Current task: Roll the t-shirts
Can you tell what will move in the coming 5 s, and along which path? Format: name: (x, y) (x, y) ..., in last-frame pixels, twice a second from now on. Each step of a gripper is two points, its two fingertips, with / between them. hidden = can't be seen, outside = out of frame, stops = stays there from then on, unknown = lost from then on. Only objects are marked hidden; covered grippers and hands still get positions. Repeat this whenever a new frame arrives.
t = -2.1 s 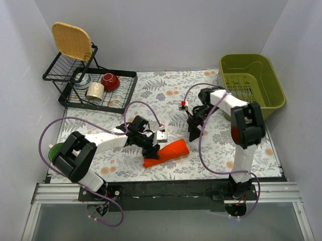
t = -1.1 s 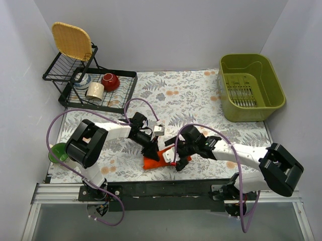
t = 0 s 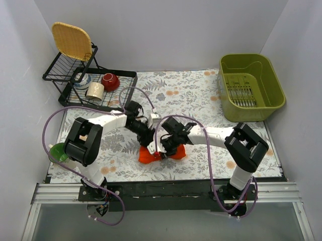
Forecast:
rolled orange t-shirt: (162, 153) (182, 108) (217, 69) (234, 66) (228, 72) (235, 72) (237, 73) (237, 75) (237, 78) stops
robot's left gripper: (153, 143)/(155, 148) (128, 84)/(137, 93) (129, 88)/(138, 96) (134, 91)/(143, 98) (140, 97)/(148, 104) (144, 102)/(151, 109) (143, 111)/(149, 118) (148, 116)/(154, 123) (151, 119)/(156, 126) stops
robot's right gripper: (163, 157)/(159, 151) (178, 108)/(179, 102) (218, 67)/(224, 64) (234, 64)/(240, 62) (231, 70)/(236, 66) (238, 73)/(242, 68) (238, 76)/(240, 70) (234, 76)/(234, 71) (233, 81)/(233, 76) (235, 86)/(235, 75) (238, 87)/(238, 73)

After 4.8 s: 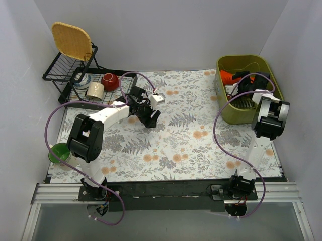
rolled orange t-shirt: (237, 80) (238, 82) (239, 86) (239, 87) (239, 87) (239, 85) (239, 83) (238, 81) stops
robot's right gripper: (237, 87)/(237, 73) (240, 86)/(241, 70) (240, 89)/(241, 74) (239, 98)/(240, 83) (240, 87)/(240, 87) (239, 93)/(239, 93) (244, 84)/(244, 84) (242, 82)/(242, 82) (244, 80)/(246, 77) (234, 84)/(234, 84) (224, 84)/(224, 84)

